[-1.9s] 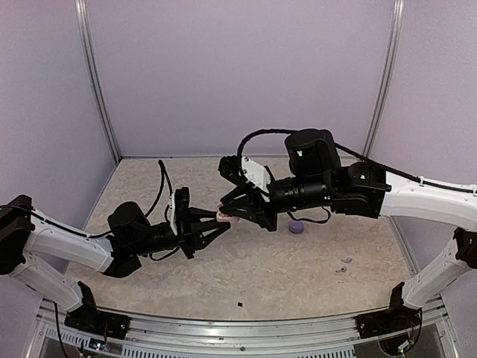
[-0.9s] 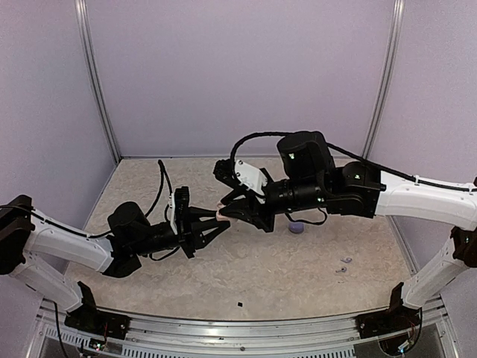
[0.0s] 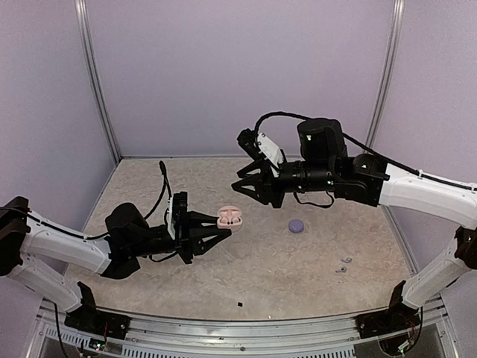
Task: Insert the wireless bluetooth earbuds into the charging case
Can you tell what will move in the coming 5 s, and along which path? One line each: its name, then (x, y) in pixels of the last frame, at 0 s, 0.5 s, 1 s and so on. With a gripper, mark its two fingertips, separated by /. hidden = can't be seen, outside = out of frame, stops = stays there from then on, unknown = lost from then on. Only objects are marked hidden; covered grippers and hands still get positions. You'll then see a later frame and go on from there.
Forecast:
pink earbud charging case: (230, 219) (230, 219) (228, 218) (230, 222) (231, 222) (231, 222) (230, 219) (225, 198) (205, 190) (195, 201) (193, 204)
robot's left gripper: (228, 223)/(229, 231) (228, 224)/(229, 232) (227, 222)/(228, 229) (228, 225)/(229, 233) (230, 230)/(231, 238) (230, 225)/(231, 233) (228, 222)/(229, 229) (224, 201)/(225, 205) (201, 186)/(205, 185) (193, 207)/(197, 205) (188, 209)/(198, 204)
robot's right gripper: (234, 186)/(239, 175) (227, 202)/(229, 191) (227, 209)/(227, 199) (231, 201)/(232, 191) (232, 200)/(234, 191) (230, 213)/(230, 204) (229, 214)/(229, 205) (255, 189)/(262, 177) (273, 185)/(288, 171) (270, 190)/(293, 172) (267, 203)/(289, 188)

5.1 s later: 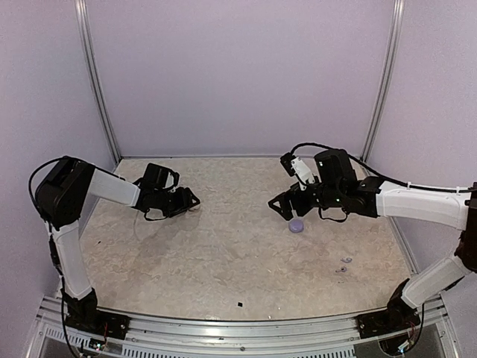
purple earbud charging case: (296, 226) (296, 226) hidden hidden (253, 270) (253, 270) (253, 270) (253, 270) (253, 269) (255, 261) (258, 253)
robot's left gripper: (185, 209)/(198, 203) (167, 199)/(190, 192) (150, 171)/(172, 164) (140, 168)/(161, 160) (167, 180)/(187, 182) (215, 240)/(227, 262) (237, 255)/(242, 280) (245, 259)/(249, 282) (249, 263)/(252, 279) (249, 255)/(252, 271) (252, 243)/(256, 259)
robot's right gripper: (270, 203)/(292, 189) (284, 213)/(307, 207) (280, 229)/(299, 223) (243, 266)/(250, 250) (259, 253)/(268, 235) (269, 247)/(279, 236) (273, 248)/(283, 239) (273, 248)/(283, 240) (274, 248)/(283, 239) (273, 249)/(280, 241) (270, 241)/(272, 237)

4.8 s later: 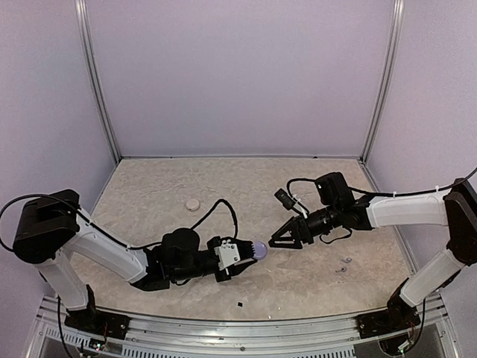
purple earbud charging case: (258, 250) (258, 258) (254, 261) (245, 260) (242, 261) (241, 260) (244, 260) (252, 261) (254, 244) (253, 240) (242, 231)
robot's left gripper: (250, 244)/(255, 261) (252, 244)/(256, 259) (245, 240)/(253, 265) (242, 250)/(249, 275) (239, 252)/(247, 273) (237, 251)/(244, 269) (241, 254)/(246, 267) (252, 252)/(257, 269) (252, 235)/(260, 253) (253, 233)/(261, 252) (242, 209)/(247, 231)
robot's right gripper: (271, 243)/(274, 238) (271, 242)/(271, 239) (278, 235)/(282, 232) (279, 238)/(285, 235) (279, 239)/(285, 235) (279, 241)/(284, 238) (279, 242)/(284, 239) (278, 238)/(282, 235) (284, 230)/(282, 223) (276, 237)/(273, 228) (290, 214)/(291, 190)

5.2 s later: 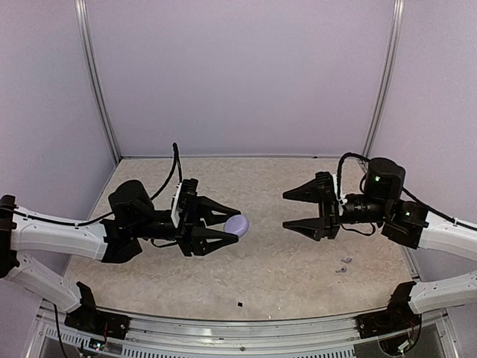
purple earbud charging case: (236, 226) (236, 232) (235, 237) (234, 243) (235, 229) (243, 233) (241, 234) (237, 225) (234, 215) stops
robot's left gripper: (239, 216)/(237, 237) (241, 228)/(229, 247) (242, 233)/(228, 251) (247, 228)/(228, 253) (222, 191)/(226, 224) (235, 223)/(236, 246) (243, 233)/(243, 242) (233, 218)/(235, 229) (232, 210)/(234, 221) (231, 207)/(233, 225) (231, 214)/(234, 233)
robot's right gripper: (284, 225)/(284, 196) (252, 246)/(249, 213) (240, 252)/(236, 230) (238, 247)/(236, 236) (242, 233)/(241, 224) (247, 239)/(247, 230) (248, 240)/(248, 231) (258, 228)/(260, 206) (243, 221)/(244, 200) (241, 220)/(241, 211) (240, 220)/(240, 211)

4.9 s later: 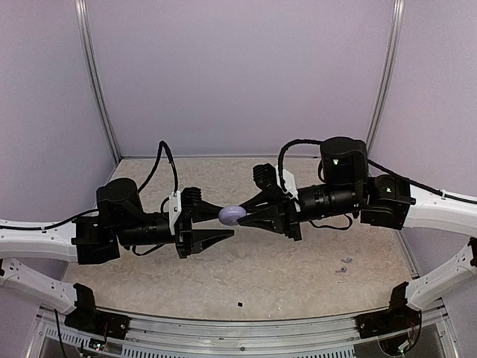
purple earbud charging case: (233, 216) (232, 220) (232, 219) (230, 218) (226, 214) (226, 213) (226, 213) (229, 212) (233, 209) (236, 205) (233, 204)
robot's left gripper: (230, 213)/(233, 232) (232, 217)/(235, 233) (233, 218)/(234, 228) (229, 220)/(231, 231) (226, 217)/(227, 227) (227, 216)/(228, 227) (228, 216)/(229, 227) (227, 214)/(229, 230) (230, 214)/(233, 233) (229, 206)/(235, 227) (231, 203)/(239, 220)
robot's right gripper: (240, 219)/(240, 211) (240, 224)/(240, 215) (240, 225)/(240, 209) (249, 199)/(251, 181) (244, 220)/(242, 199) (239, 212)/(238, 195) (234, 208)/(233, 202) (233, 204)/(233, 199) (235, 200)/(235, 197) (237, 196)/(237, 195) (236, 195)/(237, 194)

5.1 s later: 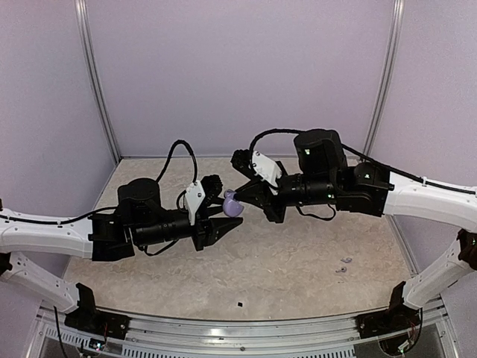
purple earbud charging case: (233, 204) (233, 205) (233, 205) (230, 206) (217, 215) (214, 221) (215, 226) (220, 232) (218, 227) stops
robot's left gripper: (234, 205)/(242, 221) (234, 208)/(241, 220) (233, 208)/(238, 216) (229, 209)/(233, 216) (217, 216)/(220, 224) (215, 223)/(217, 233) (218, 229)/(219, 240) (224, 234)/(224, 246) (223, 229)/(224, 240) stops
robot's right gripper: (236, 196)/(236, 195) (236, 197)/(236, 197) (238, 197)/(238, 197) (235, 204)/(239, 193) (246, 207)/(253, 184) (278, 212)/(285, 201) (249, 211)/(248, 197) (228, 218)/(225, 201) (220, 222)/(216, 205) (216, 220)/(214, 209) (214, 218)/(213, 212)

